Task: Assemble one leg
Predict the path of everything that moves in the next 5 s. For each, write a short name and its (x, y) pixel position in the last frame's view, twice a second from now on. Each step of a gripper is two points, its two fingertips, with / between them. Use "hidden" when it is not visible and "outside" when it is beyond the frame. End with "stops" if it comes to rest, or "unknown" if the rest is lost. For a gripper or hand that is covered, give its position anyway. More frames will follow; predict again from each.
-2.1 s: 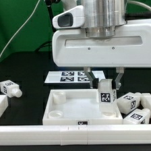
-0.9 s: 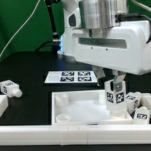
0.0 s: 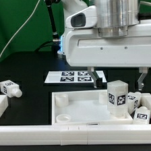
white tagged table leg: (117, 99) (117, 99) (117, 99) (118, 99) (123, 100) (128, 100) (131, 100) stops
white square tabletop: (90, 109) (90, 109) (90, 109) (91, 109) (95, 109) (101, 109) (103, 109) stops
white tagged table leg: (131, 102) (131, 102) (131, 102) (132, 102) (135, 103) (138, 103) (139, 103) stops
white tagged table leg: (142, 117) (142, 117) (142, 117) (142, 117) (145, 118) (147, 118) stops
gripper: (102, 87)/(134, 89) (104, 90)/(136, 87) (109, 91)/(127, 88) (112, 90)/(125, 88) (113, 89)/(127, 89) (123, 87)/(135, 90) (118, 86)/(142, 91) (117, 88)/(150, 88) (118, 89)/(149, 86) (120, 90)/(144, 86) (125, 89)/(138, 87)

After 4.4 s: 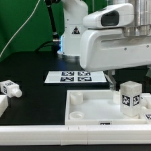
gripper: (118, 90)/(146, 86) (125, 89)/(138, 87) (124, 88)/(139, 88) (128, 86)/(141, 88) (130, 86)/(139, 89) (120, 85)/(149, 90) (114, 91)/(147, 92) (114, 92)/(145, 91) (122, 92)/(136, 91) (124, 91)/(138, 91) (127, 90)/(139, 92)

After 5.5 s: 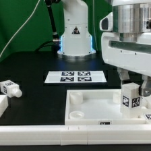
gripper: (131, 89)/(140, 93) (121, 89)/(150, 94) (123, 92)/outside (119, 93)/(150, 92) (121, 94)/(143, 91) (126, 93)/(139, 92) (125, 92)/(139, 93) (127, 91)/(139, 94) (119, 89)/(142, 95) (113, 90)/(146, 94) (114, 92)/(146, 93)

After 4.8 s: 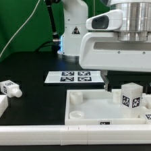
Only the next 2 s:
white tagged table leg: (131, 102) (130, 102) (129, 102) (127, 102) (118, 101)
white square tabletop: (103, 108) (102, 108) (101, 108) (100, 108) (94, 105)
white tagged table leg: (139, 102) (139, 102) (138, 102) (138, 102) (135, 101)
gripper: (113, 91)/(146, 93) (114, 92)/(145, 92) (123, 92)/(137, 92) (122, 92)/(136, 93) (116, 90)/(128, 93)

